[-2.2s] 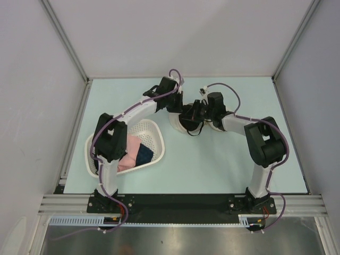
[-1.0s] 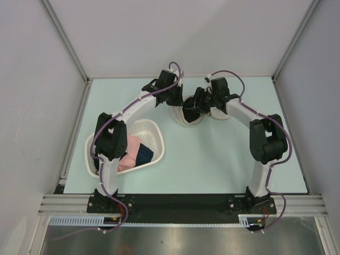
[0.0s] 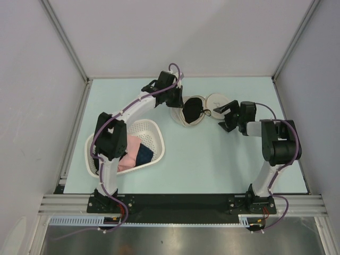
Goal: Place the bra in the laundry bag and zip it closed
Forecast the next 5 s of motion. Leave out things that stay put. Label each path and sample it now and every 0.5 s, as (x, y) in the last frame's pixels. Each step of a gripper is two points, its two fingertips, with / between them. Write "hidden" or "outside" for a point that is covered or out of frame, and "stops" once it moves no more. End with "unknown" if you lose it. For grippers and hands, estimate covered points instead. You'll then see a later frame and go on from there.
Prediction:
black bra: (193, 110) (192, 112) (189, 118) (188, 125) (188, 127) (190, 126) (190, 125) (188, 126) stops
white mesh laundry bag: (197, 109) (197, 109) (192, 117) (191, 122) (192, 124) (193, 122) (194, 122) (191, 126) (189, 129) stops
robot's left gripper: (183, 107)/(183, 107) (183, 108)/(183, 108) (175, 111)/(175, 111) (172, 116)/(172, 116) (187, 108)/(188, 108) (197, 132)/(197, 132) (187, 119)/(197, 120) (189, 102)/(199, 93) (198, 99)/(203, 92) (197, 103)/(197, 103) (187, 109)/(187, 109)
robot's right gripper: (215, 110)/(220, 122) (220, 111)/(220, 111) (207, 94)/(207, 94) (216, 107)/(216, 107) (214, 109)/(214, 109) (216, 106)/(216, 106) (214, 107)/(214, 107) (207, 112)/(207, 112) (200, 117)/(201, 116) (210, 122)/(226, 122) (209, 123)/(217, 130)

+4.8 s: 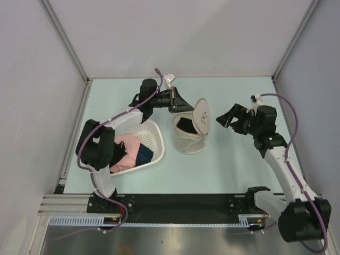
white mesh laundry bag: (191, 130) (191, 129) (191, 129) (192, 129) (196, 129) (201, 131) (204, 132) stops
robot's left gripper: (193, 109)/(193, 109) (186, 109)/(186, 109) (186, 111)/(186, 111) (169, 106)/(176, 105) (171, 119)/(184, 123) (184, 129)/(193, 133) (200, 136)/(204, 139) (211, 138)/(216, 141) (212, 131)/(214, 132) (209, 130)/(209, 130) (193, 137)/(193, 137)
robot's right gripper: (217, 119)/(230, 124) (206, 123)/(211, 127) (204, 123)/(205, 125) (204, 124)/(204, 124) (210, 123)/(210, 123) (213, 125)/(213, 125) (214, 125)/(214, 125) (212, 124)/(212, 124) (214, 123)/(214, 123) (215, 125)/(215, 125) (217, 126)/(217, 126)

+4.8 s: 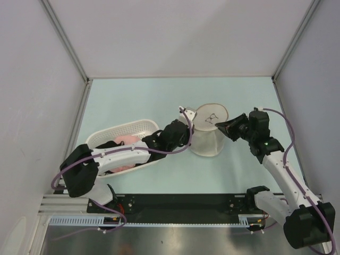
white mesh laundry bag: (208, 130) (204, 133) (201, 142) (201, 142) (201, 142) (201, 141) (198, 142) (198, 144) (200, 146) (201, 148) (198, 146)
robot's left gripper: (193, 131)/(193, 131) (198, 143)/(198, 143) (202, 145)/(202, 145) (203, 147)/(203, 147) (204, 151)/(204, 151) (195, 146)/(195, 146) (180, 143)/(180, 143) (188, 153)/(188, 153) (194, 159)/(194, 159) (201, 161)/(201, 161) (179, 150)/(179, 150)
robot's right gripper: (217, 125)/(217, 125) (213, 122)/(213, 122) (208, 114)/(222, 121) (203, 139)/(215, 145) (203, 137)/(209, 141) (211, 136)/(211, 136) (212, 138)/(212, 138) (206, 135)/(220, 141) (205, 152)/(215, 159) (206, 151)/(207, 152) (209, 145)/(209, 145)

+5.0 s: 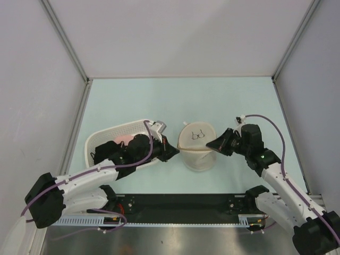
robot's left gripper: (178, 150)/(178, 150) (188, 157)/(188, 157) (197, 153)/(197, 153) (201, 158)/(201, 158) (205, 160)/(205, 160) (183, 151)/(183, 151) (190, 157)/(190, 157) (202, 164)/(202, 164) (202, 165)/(202, 165) (187, 154)/(187, 154) (178, 150)/(181, 151)
robot's right gripper: (208, 145)/(208, 145) (200, 135)/(206, 138) (209, 141)/(225, 146) (202, 152)/(211, 159) (206, 148)/(206, 148) (208, 139)/(208, 139) (203, 133)/(215, 139) (211, 151)/(222, 158) (207, 156)/(207, 156) (209, 151)/(209, 151) (208, 146)/(208, 146)

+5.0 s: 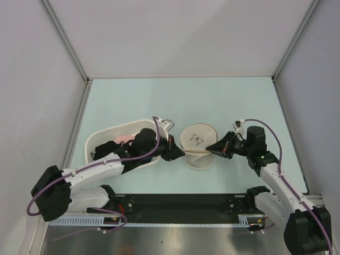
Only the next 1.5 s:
white mesh laundry bag: (199, 146) (197, 117) (199, 118) (201, 128)
robot's left gripper: (183, 152)/(184, 152) (165, 139)/(173, 144) (161, 144)/(169, 149) (162, 160)/(166, 166)
robot's right gripper: (207, 149)/(207, 149) (203, 113)/(203, 113) (202, 116)/(208, 125) (212, 155)/(220, 158)

